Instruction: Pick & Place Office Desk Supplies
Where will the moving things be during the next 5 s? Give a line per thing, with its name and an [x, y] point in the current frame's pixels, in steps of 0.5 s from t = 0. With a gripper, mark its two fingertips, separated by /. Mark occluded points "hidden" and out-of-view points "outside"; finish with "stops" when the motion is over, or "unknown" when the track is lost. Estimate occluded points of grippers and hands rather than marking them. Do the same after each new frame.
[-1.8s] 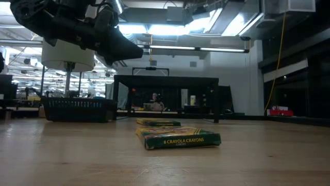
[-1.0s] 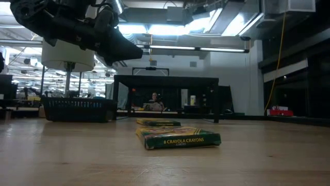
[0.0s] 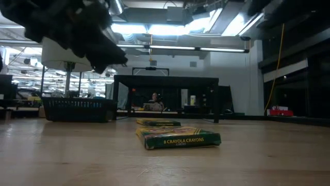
green and yellow crayon box: [178, 138] [178, 138] [178, 138] [186, 138] [186, 138] [187, 138] [188, 137] [192, 137] [195, 136] [193, 135] [190, 133]
robot's left gripper: [123, 58]/[120, 53] [101, 64]/[101, 64] [118, 132]/[118, 132] [124, 146]/[124, 146] [133, 143]/[132, 143] [139, 139]/[139, 139] [144, 138]/[144, 138] [163, 131]/[163, 131] [163, 132]/[163, 132] [166, 129]/[166, 129] [166, 129]/[166, 129]
robot's right gripper: [250, 16]/[263, 30] [212, 28]/[224, 38] [201, 33]/[213, 44] [191, 56]/[204, 73] [198, 94]/[213, 110] [197, 113]/[214, 131] [219, 117]/[234, 132] [218, 112]/[234, 128] [218, 111]/[236, 128] [204, 129]/[220, 144] [210, 136]/[210, 136]

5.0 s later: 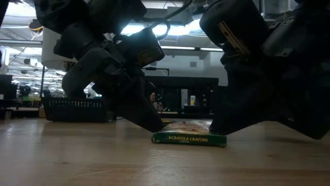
green and yellow crayon box: [190, 133] [226, 96] [261, 58] hidden hidden hidden hidden hidden hidden hidden hidden
robot's left gripper: [166, 129]/[166, 129] [170, 128]/[169, 128] [167, 130]/[167, 130] [166, 131]/[166, 131] [166, 131]/[166, 131] [166, 131]/[166, 131] [166, 131]/[166, 131] [166, 131]/[166, 131] [168, 129]/[168, 129] [169, 69]/[169, 68] [129, 102]/[129, 103]
robot's right gripper: [210, 136]/[210, 136] [231, 121]/[231, 121] [269, 51]/[269, 51] outside outside outside outside outside outside [323, 26]/outside [248, 22]/[256, 37]

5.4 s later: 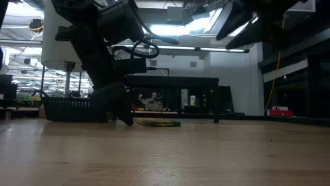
green and yellow crayon box: [158, 122] [158, 122] [158, 122] [158, 122] [158, 122] [158, 122] [158, 122] [157, 122] [157, 122] [179, 117] [190, 120]
robot's left gripper: [131, 124]/[132, 125] [147, 115]/[147, 116] [137, 110]/[137, 110] [134, 115]/[134, 116] [133, 120]/[133, 120] [136, 119]/[136, 119] [136, 119]/[136, 119] [136, 119]/[136, 119] [136, 119]/[136, 119] [136, 120]/[136, 120] [140, 118]/[140, 118]
robot's right gripper: [218, 39]/[226, 48] [213, 84]/[222, 89] [208, 78]/[217, 83] [199, 73]/[207, 79] [185, 85]/[193, 91] [174, 98]/[183, 104] [169, 116]/[178, 121] [171, 121]/[175, 124] [173, 122]/[173, 122] [199, 125]/[199, 125] [212, 118]/[216, 119]

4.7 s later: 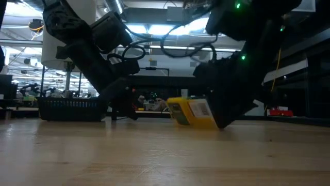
green and yellow crayon box: [193, 113] [188, 126] [188, 126] [195, 126] [193, 126] [192, 125] [198, 118] [223, 98] [275, 81] [307, 79] hidden
robot's left gripper: [136, 119]/[136, 119] [140, 118]/[140, 118] [152, 118]/[152, 118] [167, 129]/[167, 129] [167, 128]/[168, 128] [166, 130]/[166, 130] [167, 126]/[168, 126] stops
robot's right gripper: [220, 128]/[220, 128] [203, 112]/[210, 115] [190, 107]/[201, 112] [195, 114]/[205, 119] [191, 126]/[202, 131] [196, 128]/[196, 128] [200, 114]/[200, 114] [225, 90]/[225, 90] [282, 70]/[282, 70] outside outside

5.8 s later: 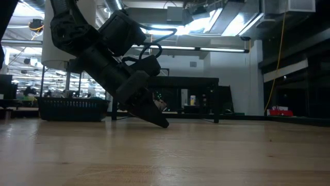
robot's left gripper: [166, 128]/[166, 128] [166, 128]/[166, 128] [175, 112]/[175, 112] [153, 5]/[153, 4] outside outside outside outside outside outside [56, 51]/[45, 54]

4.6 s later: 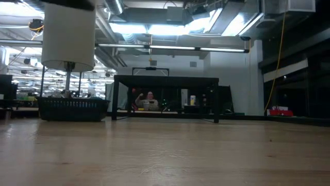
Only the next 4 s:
dark plastic basket: [73, 109] [73, 109] [73, 109] [73, 109] [73, 109] [73, 109] [91, 111] [106, 111] [121, 112]
robot's left gripper: [98, 9]/[96, 9] [50, 56]/[36, 60] [46, 72]/[25, 78] [60, 86]/[43, 92] [68, 90]/[54, 94] [59, 100]/[44, 105] [64, 116]/[60, 117] [123, 88]/[120, 88] [102, 88]/[102, 90]

